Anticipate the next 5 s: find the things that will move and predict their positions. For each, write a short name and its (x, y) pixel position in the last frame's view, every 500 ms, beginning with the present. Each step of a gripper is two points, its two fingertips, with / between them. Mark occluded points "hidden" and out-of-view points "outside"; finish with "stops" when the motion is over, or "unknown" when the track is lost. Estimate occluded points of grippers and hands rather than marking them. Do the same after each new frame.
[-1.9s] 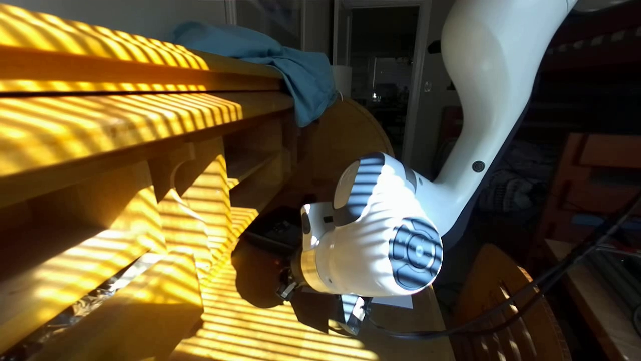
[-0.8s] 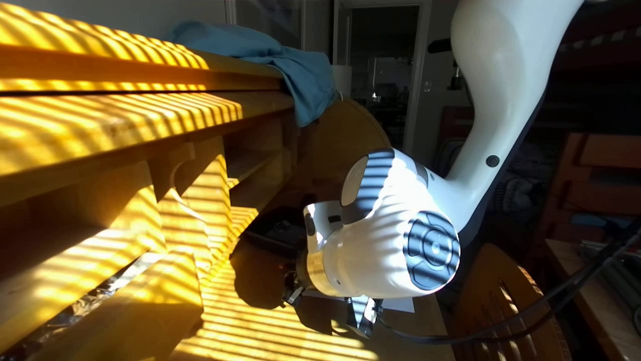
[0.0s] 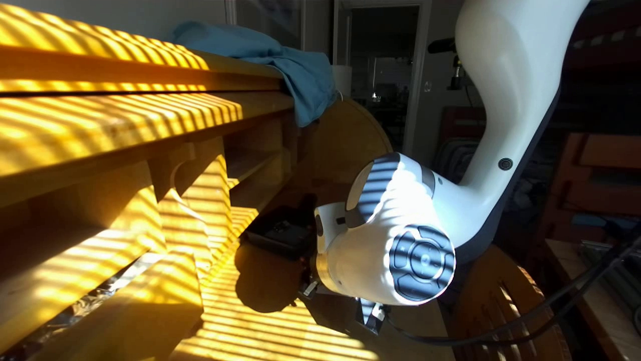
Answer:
white sheet of paper: (357, 268) (357, 268) (358, 266) (359, 265) (359, 264) (361, 261) (363, 258) (365, 254) stops
gripper: (308, 262)/(306, 265) (310, 259)/(307, 262) (312, 256)/(310, 260) (317, 254)/(315, 257) (319, 254)/(317, 257) (322, 251)/(320, 254) (328, 246)/(326, 249) (332, 244)/(330, 246) (321, 238)/(319, 240) (318, 240)/(315, 242) (316, 248)/(314, 251)

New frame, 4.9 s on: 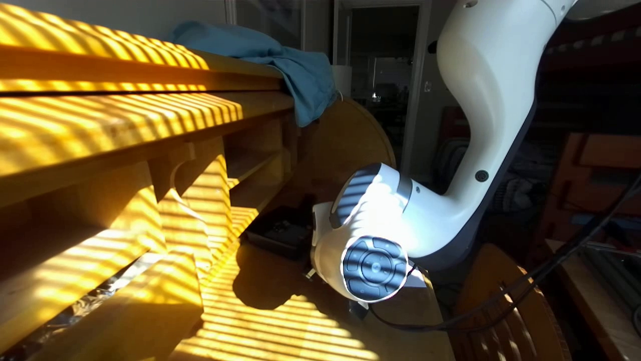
gripper: (318, 247)/(316, 250) (311, 249)/(309, 252) (303, 248)/(301, 252) (304, 252)/(302, 256) (310, 251)/(309, 254) (318, 250)/(316, 253) (326, 247)/(324, 250) (333, 244)/(331, 247) (339, 239)/(337, 242) stops

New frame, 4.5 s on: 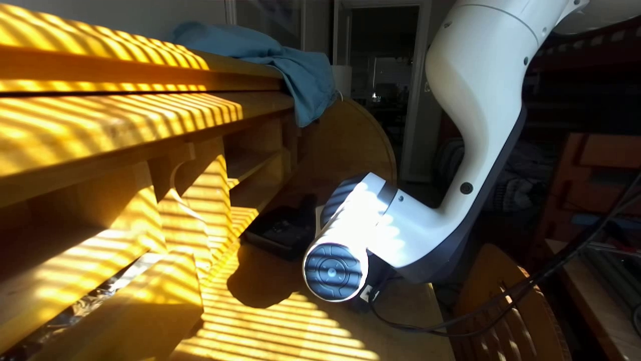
gripper: (343, 240)/(341, 242) (340, 240)/(338, 243) (340, 232)/(338, 235) (344, 241)/(342, 243) (337, 242)/(335, 245) (331, 242)/(329, 245) (335, 248)/(333, 251) (334, 247)/(332, 250) (327, 244)/(325, 248) (327, 245)/(325, 248) (334, 246)/(332, 249)

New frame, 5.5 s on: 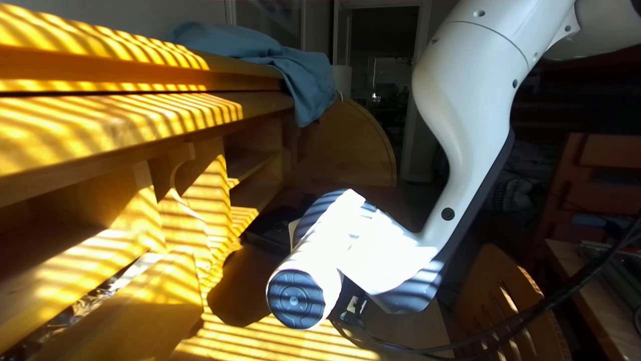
gripper: (333, 246)/(331, 250) (330, 248)/(328, 252) (325, 251)/(324, 254) (319, 251)/(317, 254) (319, 251)/(317, 254) (316, 253)/(314, 256) (323, 247)/(320, 250) (319, 238)/(316, 241) (311, 241)/(308, 244) (317, 244)/(315, 246) (319, 238)/(317, 240)

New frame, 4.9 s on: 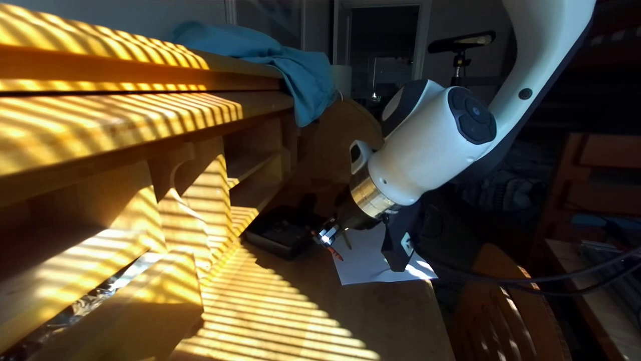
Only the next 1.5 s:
orange marker: (327, 247) (334, 243) (337, 243) (343, 244)

